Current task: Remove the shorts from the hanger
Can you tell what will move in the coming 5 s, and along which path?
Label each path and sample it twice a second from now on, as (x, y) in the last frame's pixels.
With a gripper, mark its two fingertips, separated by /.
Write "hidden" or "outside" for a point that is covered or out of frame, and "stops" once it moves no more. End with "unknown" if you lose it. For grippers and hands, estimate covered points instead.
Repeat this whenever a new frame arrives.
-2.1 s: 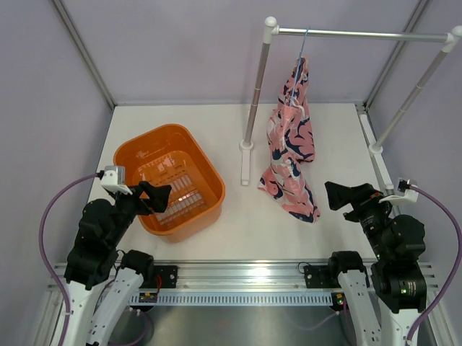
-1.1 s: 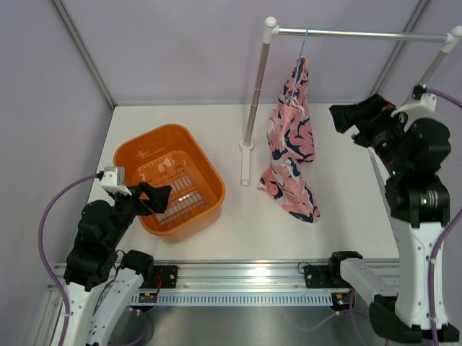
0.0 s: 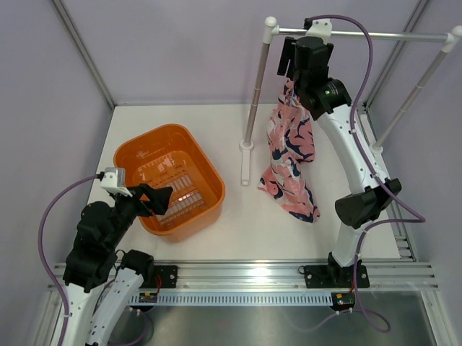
pink patterned shorts: (291, 149) (291, 149) (291, 150) (291, 154) (293, 176) (305, 223) (299, 233) stops
light blue wire hanger: (295, 88) (295, 88) (298, 86) (304, 85) (313, 108) (314, 171) (300, 185) (301, 183) (302, 182) (302, 182) (306, 181)
robot's left gripper: (146, 186)/(171, 187) (147, 186)/(171, 187) (148, 186)/(172, 188) (148, 186)/(172, 188) (148, 186)/(172, 188) (165, 184)/(186, 192) (223, 161)/(243, 174) (248, 161)/(271, 171) (255, 157)/(278, 167) (263, 163)/(281, 170) (275, 156)/(275, 156)
robot's right gripper: (287, 61)/(311, 65) (292, 59)/(305, 61) (301, 60)/(301, 60) (310, 52)/(311, 52) (313, 77)/(313, 78) (308, 149)/(309, 149) (285, 164)/(286, 163) (291, 160)/(292, 160) (293, 161)/(294, 160) (291, 161)/(292, 161) (297, 160)/(297, 159)

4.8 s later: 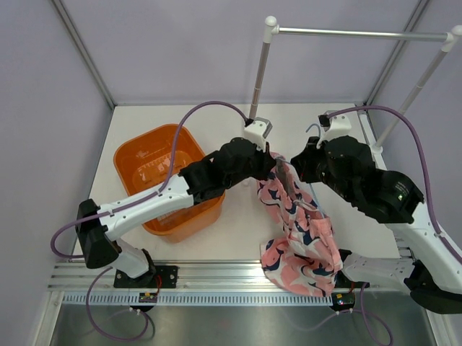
pink patterned shorts: (300, 231) (308, 234) (315, 242) (312, 256) (288, 263) (245, 149) (168, 109) (174, 155) (168, 160) (161, 169) (183, 178)
light blue wire hanger: (302, 181) (314, 182) (316, 182) (318, 165) (317, 143) (330, 160) (334, 169) (331, 175) (330, 179) (327, 178) (325, 173)
robot's left gripper: (273, 161)/(274, 161) (273, 149)/(273, 149) (275, 162)/(275, 162) (294, 198)/(294, 199) (289, 211)/(289, 211) (210, 57)/(210, 57) (114, 34)/(114, 34) (154, 98)/(154, 98) (126, 105)/(126, 105) (129, 115)/(131, 114) (155, 144)/(184, 141)
robot's right gripper: (293, 160)/(294, 160) (308, 162)/(309, 162) (314, 161)/(314, 161) (314, 139)/(315, 139) (316, 108)/(317, 108) (333, 122)/(334, 122) (336, 131)/(336, 131) (327, 139)/(328, 139) (324, 143)/(324, 143) (316, 143)/(317, 143) (313, 138)/(314, 138)

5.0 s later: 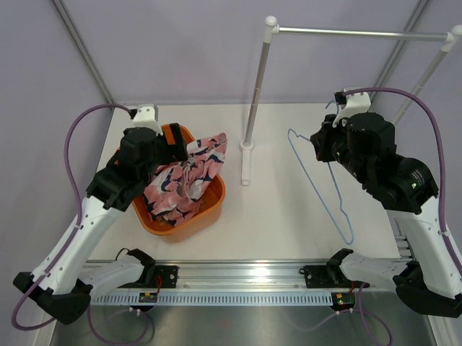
light blue wire hanger: (325, 173) (316, 158) (314, 133) (311, 104) (310, 87) (306, 76) (304, 84) (314, 83) (309, 80) (313, 80) (308, 79)
robot's left gripper: (154, 145)/(184, 142) (146, 164)/(175, 162) (159, 192)/(183, 197) (160, 194)/(183, 201) (162, 195)/(185, 202) (164, 195)/(186, 204) (165, 196)/(187, 204) (165, 196)/(187, 204) (164, 195)/(186, 204) (163, 193)/(187, 201) (160, 191)/(184, 198)
robot's right gripper: (313, 137)/(314, 137) (303, 127)/(303, 127) (300, 98)/(301, 98) (304, 73)/(304, 73) (309, 52)/(309, 52) (304, 46)/(305, 46) (302, 58)/(302, 58) (301, 57)/(316, 58) (326, 69)/(350, 77) (309, 149)/(332, 149) (296, 178)/(315, 176)

